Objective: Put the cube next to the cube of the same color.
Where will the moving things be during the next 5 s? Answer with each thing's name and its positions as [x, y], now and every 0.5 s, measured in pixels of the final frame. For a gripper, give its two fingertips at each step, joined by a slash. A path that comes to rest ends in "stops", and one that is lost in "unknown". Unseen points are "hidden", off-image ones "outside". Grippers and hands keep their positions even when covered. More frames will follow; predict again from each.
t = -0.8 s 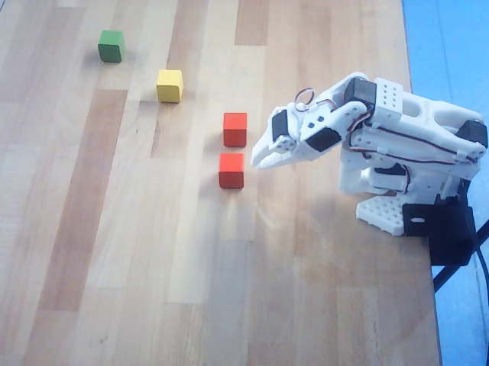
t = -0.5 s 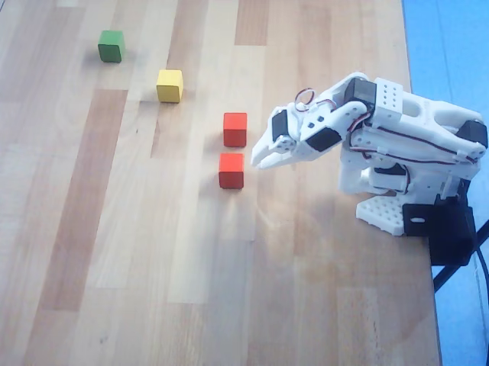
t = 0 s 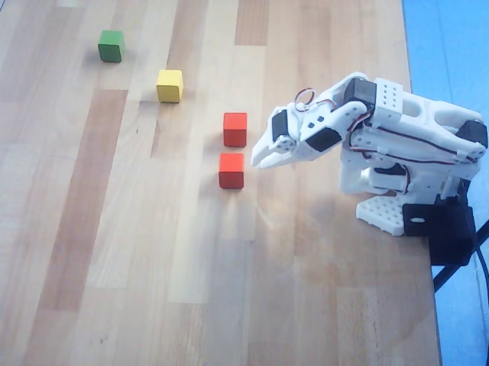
red cube: [231, 171] [231, 171] [231, 171] [231, 171] [231, 171] [231, 171] [231, 171] [231, 171] [231, 169] [230, 162] [230, 155]
white robot gripper: [252, 164]/[258, 169] [252, 164]/[258, 169] [252, 164]/[258, 169] [253, 160]/[258, 165] [254, 146]/[260, 150] [245, 133]/[254, 136] [229, 147]/[255, 146] [213, 159]/[255, 157] [201, 161]/[251, 160] [206, 160]/[249, 158] [210, 159]/[246, 155]

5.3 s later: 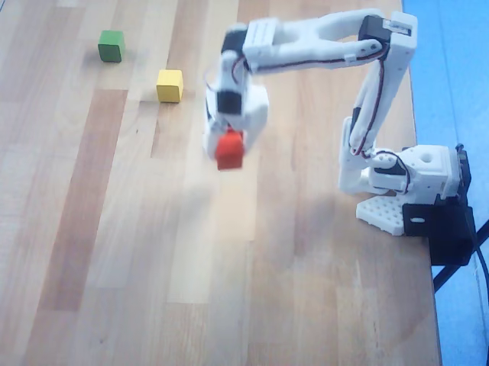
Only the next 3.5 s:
red cube: [229, 152] [230, 98] [242, 87] [237, 96] [233, 100] stops
white robot gripper: [212, 158]/[244, 154] [212, 104]/[243, 101] [227, 93]/[256, 91] [222, 101]/[251, 101] [215, 109]/[248, 110] [206, 105]/[249, 109] [206, 68]/[249, 75] [225, 79]/[231, 85]

